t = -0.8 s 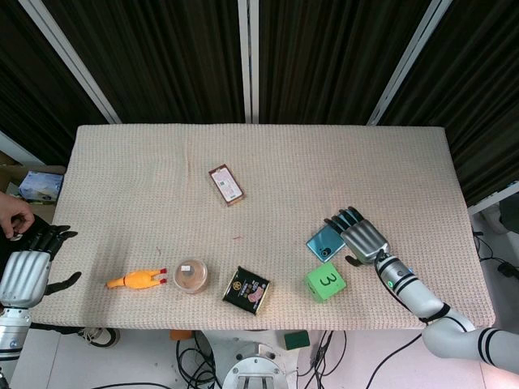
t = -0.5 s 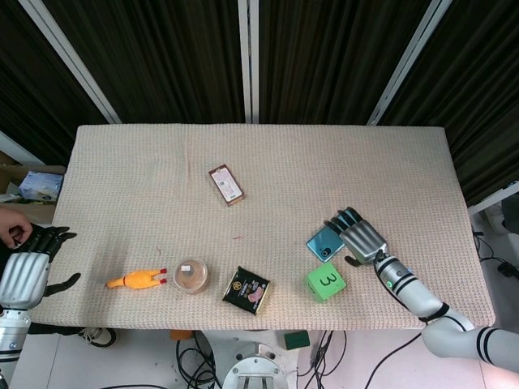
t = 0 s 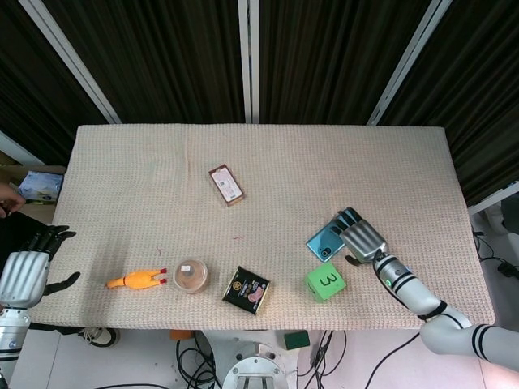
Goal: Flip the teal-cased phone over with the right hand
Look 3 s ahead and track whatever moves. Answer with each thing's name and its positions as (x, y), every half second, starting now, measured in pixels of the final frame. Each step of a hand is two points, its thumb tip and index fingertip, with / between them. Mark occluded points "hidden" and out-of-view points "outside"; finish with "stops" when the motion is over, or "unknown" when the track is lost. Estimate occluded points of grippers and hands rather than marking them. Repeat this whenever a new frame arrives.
teal-cased phone: (333, 237) (331, 237) (330, 235) (334, 230) (327, 223) (320, 217) (320, 217)
right robot hand: (346, 257)/(332, 229) (340, 252)/(325, 226) (334, 246)/(320, 225) (330, 236)/(319, 222) (331, 228)/(313, 202) (360, 239)/(350, 198) (403, 262)/(410, 219)
human hand: (3, 216)/(9, 213) (13, 212)/(19, 208) (19, 215)/(26, 209) (11, 230)/(18, 225) (14, 204)/(20, 199) (20, 205)/(26, 202) (20, 221)/(27, 220)

